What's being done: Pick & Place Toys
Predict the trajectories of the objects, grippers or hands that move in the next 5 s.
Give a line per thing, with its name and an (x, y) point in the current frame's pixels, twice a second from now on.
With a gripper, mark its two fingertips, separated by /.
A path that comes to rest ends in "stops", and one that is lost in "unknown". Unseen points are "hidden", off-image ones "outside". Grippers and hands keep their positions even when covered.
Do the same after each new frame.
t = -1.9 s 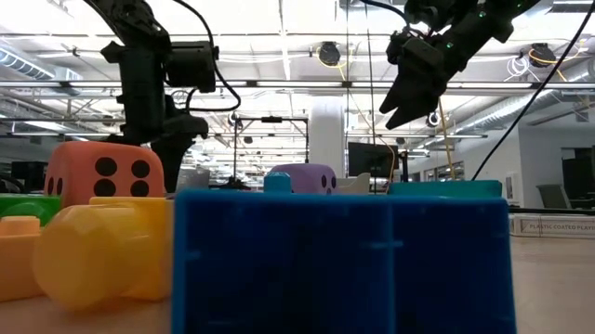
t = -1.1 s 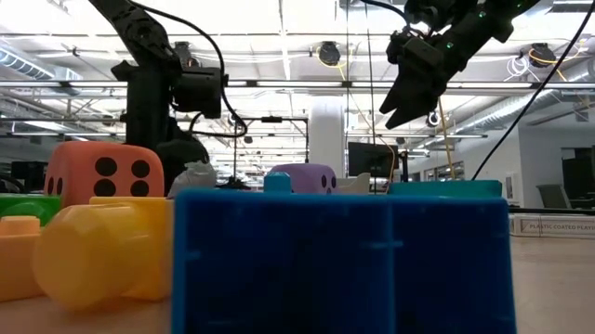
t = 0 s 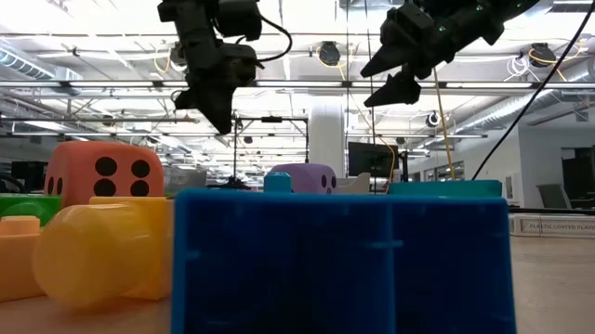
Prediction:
light green toy block: hidden hidden hidden hidden hidden (187, 186) (253, 94) (316, 19) (335, 6) (344, 5) (344, 5)
robot's left gripper: (224, 135)/(227, 133) (181, 142)/(172, 135) (201, 161)/(180, 155) (183, 192)/(161, 186) (175, 212)/(154, 213) (175, 205)/(168, 204) (255, 106)/(254, 99) (326, 24)/(329, 9) (347, 15)/outside (352, 9)/outside (352, 10)/outside
robot's right gripper: (361, 75)/(365, 104) (362, 76)/(366, 105) (365, 81)/(369, 110) (372, 96)/(375, 123) (372, 96)/(376, 123) (370, 97)/(375, 123) (343, 47)/(347, 80) outside/(337, 28) outside/(336, 9) outside/(336, 7) outside

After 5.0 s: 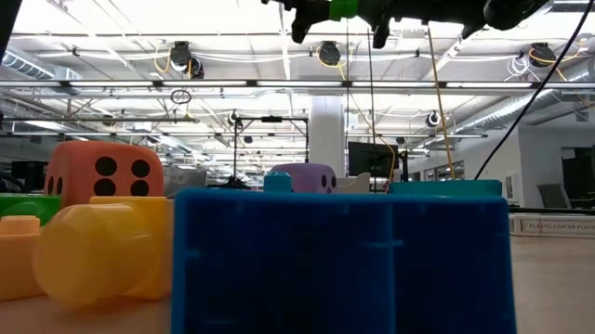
light green toy block: (344, 5) (346, 6) (383, 69) (420, 131) (450, 182) hidden hidden hidden hidden hidden hidden
robot's left gripper: (352, 10)/outside (348, 17)/outside (328, 21)/outside (323, 16)/outside (321, 24)/outside (322, 24)/outside (321, 27)/(328, 1) (285, 73)/(293, 50) (263, 131)/(274, 121) (256, 172)/(269, 170) (256, 199)/(269, 199)
robot's right gripper: outside outside (370, 40)/(372, 51) (427, 150)/(434, 152) (431, 184)/(438, 183) (426, 185)/(436, 184) (406, 150)/(421, 157) (377, 95)/(385, 116) (369, 98)/(376, 119) (370, 101)/(376, 122) (371, 107)/(379, 128)

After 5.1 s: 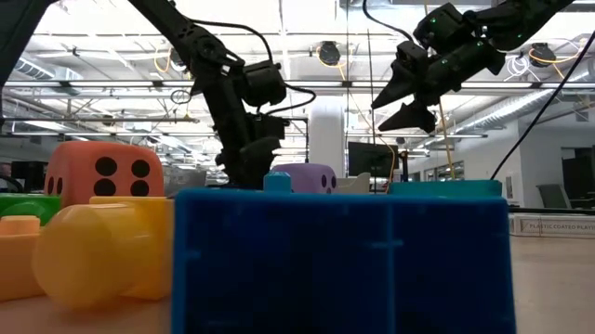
dark green toy: hidden hidden hidden hidden hidden (274, 66) (296, 43) (317, 20) (335, 2) (338, 4) (358, 8)
robot's left gripper: (256, 197)/(270, 199) (253, 211)/(270, 213) (263, 208)/(281, 210) (262, 217)/(277, 219) (250, 202)/(261, 201) (284, 73)/(292, 61) (321, 11)/outside (333, 3)/outside (347, 7)/outside (347, 5)/outside outside
robot's right gripper: (371, 107)/(379, 128) (371, 107)/(379, 128) (371, 107)/(379, 128) (371, 107)/(379, 128) (371, 107)/(379, 128) (350, 49)/(351, 81) (334, 7)/(324, 42) outside/(323, 16) outside/(323, 15) outside/(326, 9) outside/(343, 2)

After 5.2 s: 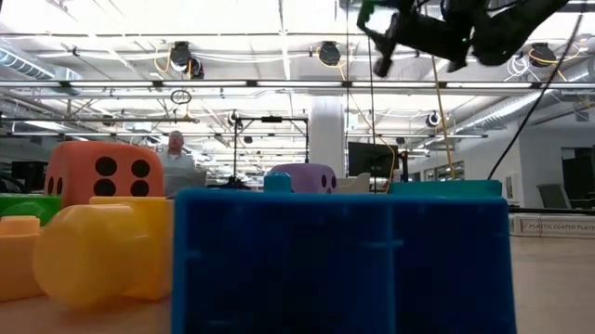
dark green toy: (366, 9) (411, 123) (429, 176) hidden hidden hidden hidden hidden hidden hidden hidden
robot's left gripper: outside outside outside outside (308, 9)/outside (271, 58)/(276, 39) (243, 131)/(240, 122) (241, 169)/(237, 169) (237, 195)/(235, 198) (228, 217)/(227, 221) (240, 208)/(243, 208)
robot's right gripper: (356, 9)/(351, 26) (400, 138)/(408, 145) (415, 180)/(423, 182) (413, 189)/(424, 191) (385, 137)/(396, 150) (373, 98)/(379, 114) stops

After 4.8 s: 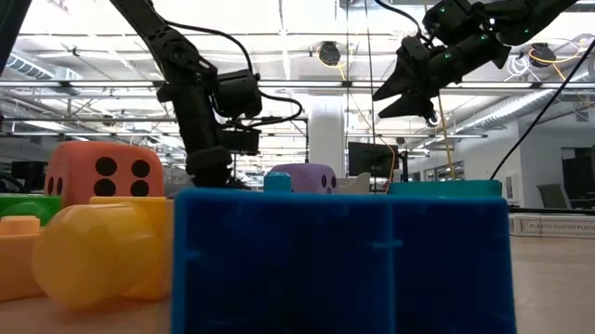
small black toy: hidden (275, 147) (335, 42) (346, 18) (345, 16) (345, 13) (370, 60) (402, 121) hidden hidden hidden
robot's left gripper: (229, 218)/(230, 219) (281, 151)/(284, 147) (339, 41)/(343, 36) (350, 19)/(354, 13) (346, 25)/(351, 20) (348, 22)/(353, 16) outside outside outside outside outside
robot's right gripper: (372, 99)/(379, 115) (370, 95)/(377, 113) (354, 35)/(354, 67) outside/(330, 28) outside/(329, 24) (337, 1)/(331, 20) outside/(348, 15) (375, 107)/(380, 120) (418, 165)/(428, 169) (417, 187)/(430, 190) (408, 164)/(424, 172)

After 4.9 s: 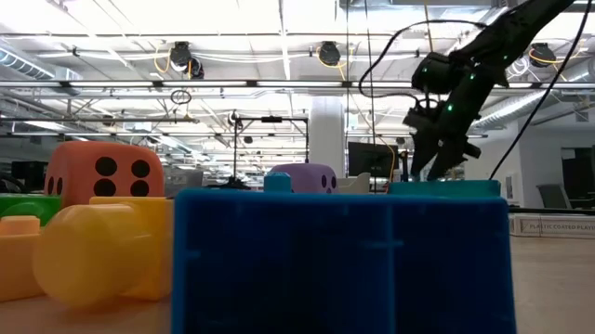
robot's left gripper: outside (264, 3)/outside outside (129, 5)/outside (131, 19)/(134, 3) (130, 22)/(140, 6) (123, 50)/(156, 33) (102, 124)/(135, 119) (92, 146)/(120, 150) (107, 169)/(133, 174) (104, 173)/(129, 179)
robot's right gripper: (412, 173)/(427, 180) (389, 124)/(402, 140) (381, 113)/(389, 130) (381, 113)/(390, 131) (381, 108)/(391, 130) (378, 101)/(389, 124) (385, 91)/(391, 119) (391, 96)/(395, 123) stops

